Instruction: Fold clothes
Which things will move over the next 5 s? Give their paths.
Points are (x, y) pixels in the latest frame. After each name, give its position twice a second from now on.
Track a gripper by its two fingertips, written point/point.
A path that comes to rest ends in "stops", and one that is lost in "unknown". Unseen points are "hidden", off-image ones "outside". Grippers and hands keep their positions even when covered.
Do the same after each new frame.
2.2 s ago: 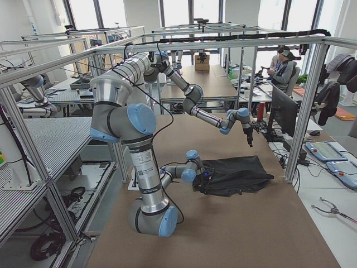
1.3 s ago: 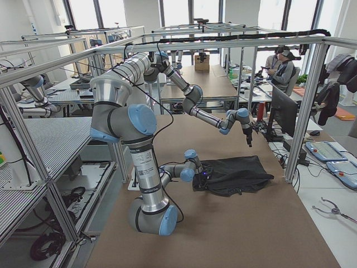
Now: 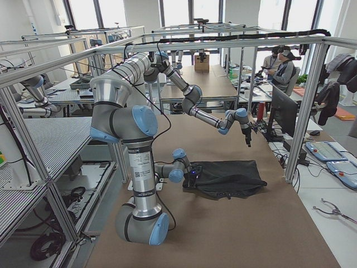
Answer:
left gripper: (193, 189)/(190, 187) (193, 187)/(191, 185) (193, 185)/(191, 183) (194, 183)/(192, 181) (193, 182)/(192, 181) (193, 182)/(191, 180) (190, 185)/(188, 183) (190, 187)/(189, 184) (194, 187)/(194, 183) (197, 188)/(197, 182) (197, 190)/(198, 183)
right gripper: (249, 147)/(250, 146) (249, 147)/(250, 146) (249, 147)/(250, 146) (249, 147)/(250, 146) (249, 147)/(250, 147) (248, 147)/(250, 147) (248, 147)/(250, 147) (248, 147)/(250, 147) (249, 147)/(251, 146) (243, 148)/(245, 147) (224, 151)/(226, 150)

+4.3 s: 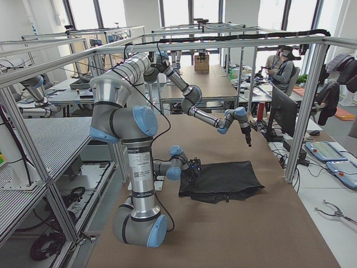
left gripper: (197, 188)/(197, 182) (197, 189)/(198, 182) (198, 191)/(199, 183) (198, 192)/(199, 183) (198, 192)/(199, 183) (197, 192)/(198, 184) (196, 192)/(197, 184) (195, 193)/(197, 184) (194, 193)/(196, 185) (190, 196)/(192, 188) (186, 198)/(189, 192)
right gripper: (249, 147)/(251, 146) (231, 150)/(233, 149) (213, 153)/(214, 152) (195, 157)/(197, 155) (182, 162)/(183, 160) (180, 163)/(182, 161) (180, 164)/(182, 161) (181, 164)/(183, 162) stops

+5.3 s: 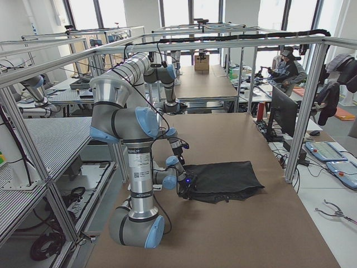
black garment: (222, 182) (222, 182) (222, 181) (221, 180) (218, 180) (218, 181) (221, 181) (225, 182) (229, 183) stops
left gripper: (187, 198)/(190, 197) (191, 195)/(193, 194) (191, 192)/(192, 190) (189, 188)/(190, 187) (184, 181)/(185, 179) (187, 177)/(188, 175) (204, 179)/(205, 177) (220, 181)/(221, 179) (233, 186)/(234, 184) (238, 190)/(239, 188) (233, 188)/(234, 186)
right gripper: (183, 165)/(185, 163) (183, 165)/(185, 163) (183, 164)/(185, 162) (183, 163)/(185, 162) (184, 157)/(186, 156) (192, 152)/(193, 151) (208, 152)/(209, 151) (224, 152)/(225, 151) (234, 156)/(236, 155) (237, 161)/(239, 160) (237, 160)/(238, 159)

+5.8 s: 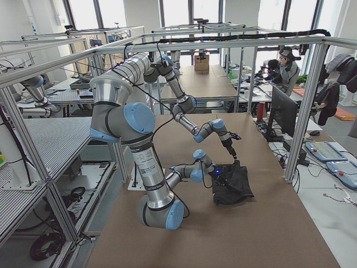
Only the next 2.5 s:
left gripper: (226, 185)/(227, 184) (235, 184)/(236, 182) (244, 188)/(245, 186) (253, 206)/(255, 203) (264, 232)/(266, 229) (275, 259)/(277, 256)
right gripper: (235, 160)/(237, 159) (235, 160)/(237, 159) (235, 159)/(237, 158) (233, 151)/(235, 150) (229, 138)/(231, 137) (225, 125)/(226, 124)

